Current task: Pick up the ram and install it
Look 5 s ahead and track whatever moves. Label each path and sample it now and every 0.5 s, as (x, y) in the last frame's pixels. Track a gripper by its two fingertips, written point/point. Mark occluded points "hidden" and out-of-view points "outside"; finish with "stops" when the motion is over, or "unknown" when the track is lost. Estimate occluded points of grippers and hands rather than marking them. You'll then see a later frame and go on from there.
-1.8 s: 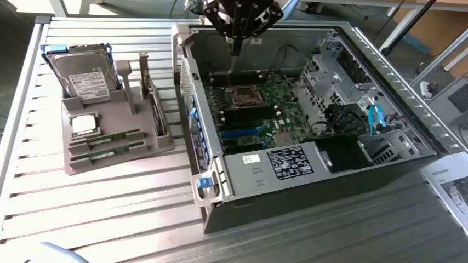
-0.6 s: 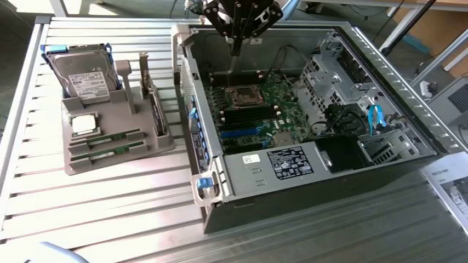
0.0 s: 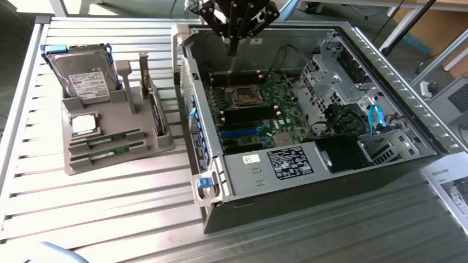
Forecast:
gripper: (232, 52)/(231, 52) (229, 52)/(228, 52) (227, 52)/(226, 52) (225, 52)/(224, 52) (222, 52)/(221, 52) (219, 52)/(218, 52) (214, 53)/(213, 53) (209, 53)/(208, 53) (205, 53)/(204, 53) (200, 53)/(199, 53) (195, 53)/(194, 53)

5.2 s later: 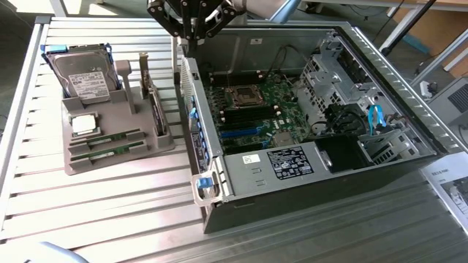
gripper: (193, 53)/(192, 53) (187, 53)/(186, 53) (180, 54)/(180, 54) (173, 54)/(172, 54) (166, 54)/(166, 54) (160, 54)/(159, 54) (154, 54)/(153, 54) (148, 55)/(147, 55) (141, 55)/(140, 55) (133, 55)/(132, 55) (126, 55)/(125, 55)

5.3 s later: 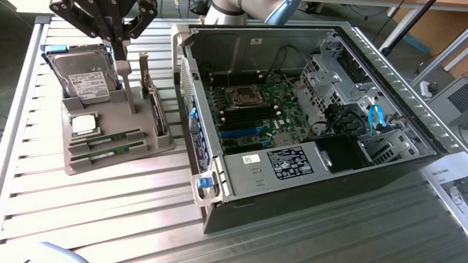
gripper: (122, 55)/(121, 55) (115, 55)/(115, 55) (108, 56)/(107, 56) (100, 56)/(99, 56) (94, 56)/(93, 56) stops

